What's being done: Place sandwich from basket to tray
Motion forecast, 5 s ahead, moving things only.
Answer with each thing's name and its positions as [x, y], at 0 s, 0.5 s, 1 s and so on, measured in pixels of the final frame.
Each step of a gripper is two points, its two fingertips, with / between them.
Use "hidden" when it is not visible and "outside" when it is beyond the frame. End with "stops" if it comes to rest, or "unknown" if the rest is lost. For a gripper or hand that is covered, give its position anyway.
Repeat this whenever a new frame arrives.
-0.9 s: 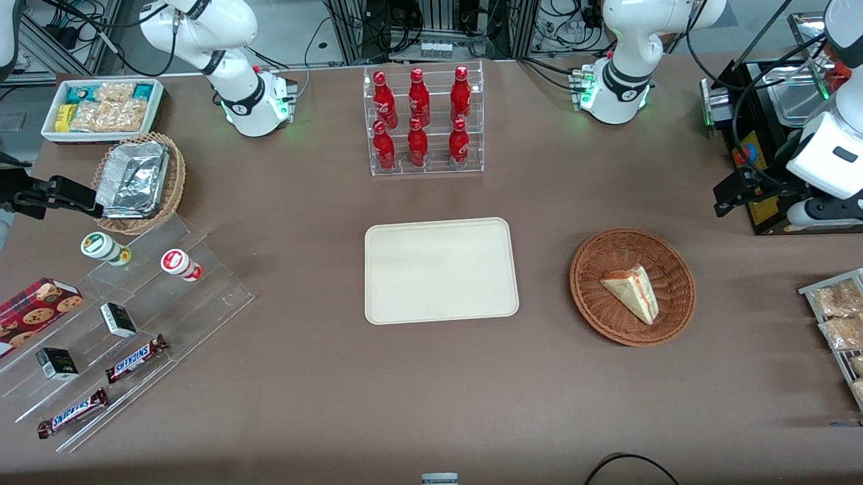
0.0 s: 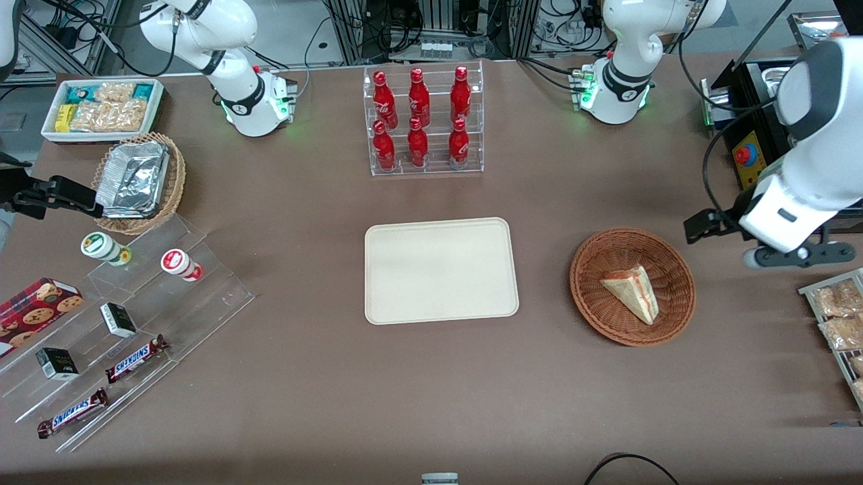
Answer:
triangular sandwich: [632, 291] [632, 291] [632, 291] [632, 291] [633, 292] [633, 295] [645, 292] [580, 292] [488, 286] [447, 278] [439, 274]
gripper: [689, 240]/[740, 236] [653, 269]/[693, 256] [636, 275]/[666, 255] [622, 286]/[648, 265] [621, 289]/[647, 268] [623, 289]/[637, 278] [639, 285]/[645, 280] [581, 271]/[588, 268] [473, 267]/[481, 265] [433, 261]/[440, 260] [435, 260]/[442, 260]

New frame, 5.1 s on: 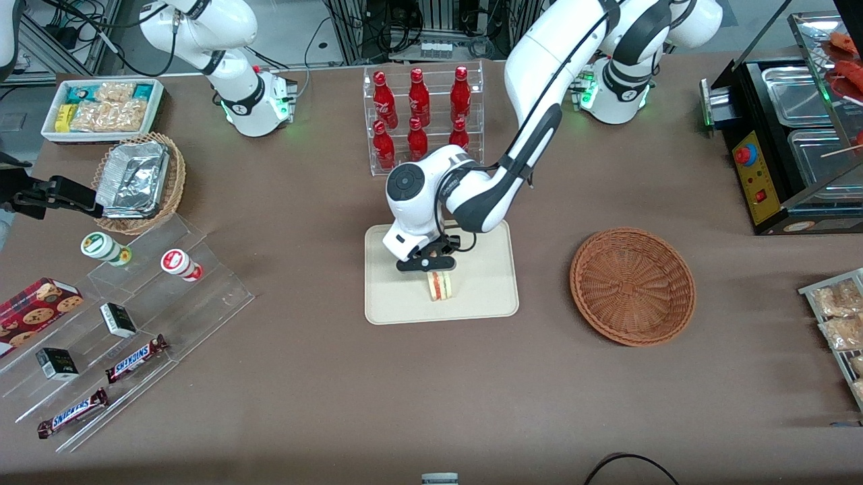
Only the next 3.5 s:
gripper: [434, 258]/[441, 258] [421, 260]/[443, 258] [445, 268]/[484, 255] [561, 277]/[604, 255] [665, 245]/[716, 231] [718, 201]/[771, 195] [717, 200]/[772, 196] [724, 193]/[781, 192]

